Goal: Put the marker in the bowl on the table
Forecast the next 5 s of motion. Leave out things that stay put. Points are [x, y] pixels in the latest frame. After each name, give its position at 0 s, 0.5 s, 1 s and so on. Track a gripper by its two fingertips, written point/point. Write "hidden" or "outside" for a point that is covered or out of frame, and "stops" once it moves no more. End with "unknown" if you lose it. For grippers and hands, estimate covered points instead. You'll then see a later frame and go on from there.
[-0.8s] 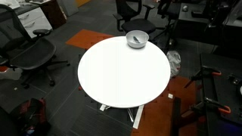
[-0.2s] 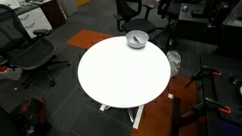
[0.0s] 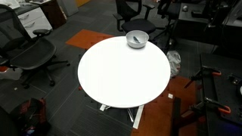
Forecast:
gripper: [204, 15]/[207, 30] [182, 8]/[179, 20] [164, 8]/[155, 16] [155, 18]/[145, 24] [148, 26]/[139, 30] [145, 31]/[136, 36] [142, 35]/[133, 39] [141, 37]/[132, 40] [138, 38]/[132, 41] [135, 39]/[133, 40] [132, 34]/[131, 35]

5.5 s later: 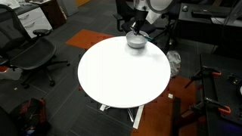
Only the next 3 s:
teal-capped marker: [142, 35] [145, 50] [148, 64] [150, 78] [150, 82] stops
gripper: [137, 33]/[136, 34] [142, 50]/[141, 52] [142, 66]/[141, 68] [142, 74]/[142, 77] [143, 76]/[141, 80] [141, 70]/[137, 81] [142, 68]/[138, 82]

